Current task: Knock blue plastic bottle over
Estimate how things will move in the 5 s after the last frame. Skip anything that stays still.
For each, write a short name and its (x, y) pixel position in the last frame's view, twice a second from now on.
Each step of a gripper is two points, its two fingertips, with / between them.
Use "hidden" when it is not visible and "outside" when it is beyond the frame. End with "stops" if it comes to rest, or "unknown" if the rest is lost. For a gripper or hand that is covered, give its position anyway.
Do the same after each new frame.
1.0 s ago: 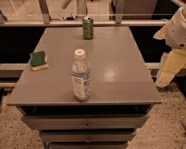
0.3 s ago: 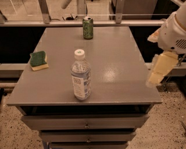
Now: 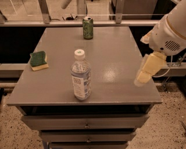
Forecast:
clear plastic bottle with blue and white label: (81, 77) (81, 77) (81, 77) (81, 77) (81, 75) (84, 71) (92, 64) (100, 57) (112, 51) (111, 55) (114, 56)
robot gripper with yellow fingers: (138, 84)/(142, 40) (121, 81)/(133, 42) (97, 79)/(117, 46) (80, 83)/(104, 51) (74, 81)/(100, 53) (75, 76)/(101, 51) (81, 67)/(106, 45) (87, 58)/(110, 39) (88, 54)/(111, 37) (86, 57)/(109, 40) (93, 59)/(116, 42)

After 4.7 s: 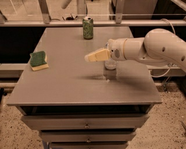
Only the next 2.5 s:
clear plastic bottle with blue and white label: (110, 56) (115, 56) (120, 57) (123, 57) (122, 57) (121, 57)
robot gripper with yellow fingers: (86, 58)/(109, 41) (97, 59)/(120, 42) (106, 57)/(129, 41) (113, 56)/(138, 39) (122, 59)/(146, 40) (128, 61)/(151, 40)

